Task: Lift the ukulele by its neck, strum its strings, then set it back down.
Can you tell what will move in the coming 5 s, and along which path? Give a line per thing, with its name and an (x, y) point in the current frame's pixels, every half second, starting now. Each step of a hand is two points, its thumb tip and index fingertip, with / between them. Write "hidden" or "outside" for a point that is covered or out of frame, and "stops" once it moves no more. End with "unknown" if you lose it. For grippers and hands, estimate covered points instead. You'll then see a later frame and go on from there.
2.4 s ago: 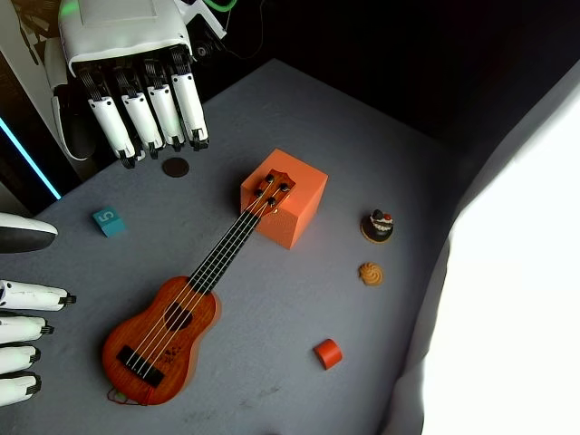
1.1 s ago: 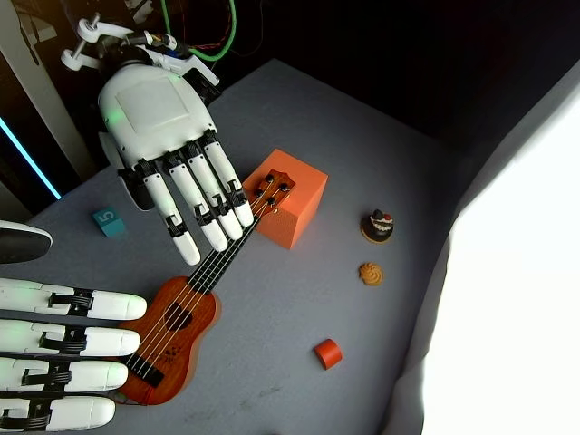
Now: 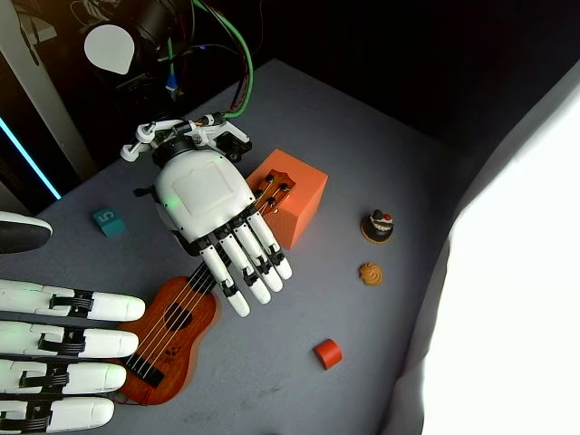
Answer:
small brown wooden ukulele: (187, 306) (187, 306) (187, 306) (184, 302) (163, 289) (150, 280) (135, 264) (124, 254) (125, 253) (127, 252) (125, 248)
left robot hand: (51, 231)/(144, 309) (51, 229)/(145, 307) (51, 227)/(145, 304) (52, 234)/(146, 305) (51, 237)/(145, 305) (47, 217)/(145, 274) (43, 206)/(139, 254) (37, 205)/(129, 251) (40, 197)/(132, 247) (42, 197)/(132, 248) (35, 185)/(124, 237)
right robot hand: (194, 255)/(246, 315) (205, 257)/(256, 318) (216, 260)/(266, 321) (217, 260)/(248, 292) (199, 256)/(215, 277) (184, 243)/(199, 266) (175, 225)/(190, 250) (169, 216)/(184, 242) stops

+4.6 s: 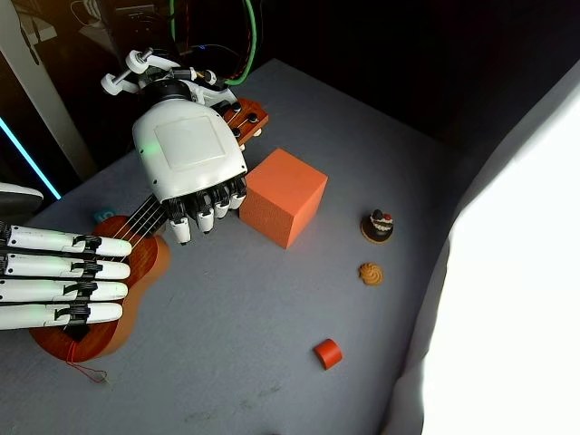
small brown wooden ukulele: (127, 252) (125, 249) (123, 253) (121, 256) (115, 268) (106, 285) (128, 296) (129, 297) (128, 300) (119, 314) (111, 320)
left robot hand: (42, 198)/(131, 248) (33, 180)/(122, 230) (21, 154)/(113, 201) (17, 149)/(119, 201) (0, 205)/(110, 281) (5, 188)/(115, 265) (10, 179)/(120, 251) (13, 172)/(123, 240) stops
right robot hand: (169, 217)/(184, 244) (168, 217)/(182, 244) (167, 217)/(181, 245) (164, 219)/(179, 246) (156, 229)/(170, 255) (147, 241)/(160, 266) (159, 256)/(175, 279) (162, 259)/(179, 281) (160, 262)/(183, 287) (161, 274)/(202, 313) (139, 270)/(198, 324)

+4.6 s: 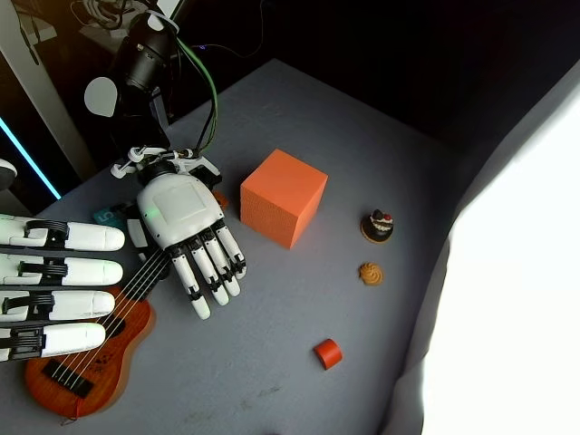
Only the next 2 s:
small brown wooden ukulele: (118, 316) (110, 321) (105, 324) stops
left robot hand: (15, 172)/(124, 238) (15, 173)/(124, 238) (19, 169)/(128, 231) (27, 167)/(111, 229) (30, 176)/(74, 243)
right robot hand: (161, 276)/(206, 318) (133, 268)/(196, 325) (109, 253)/(182, 325) (96, 231)/(171, 289) (92, 221)/(172, 247)

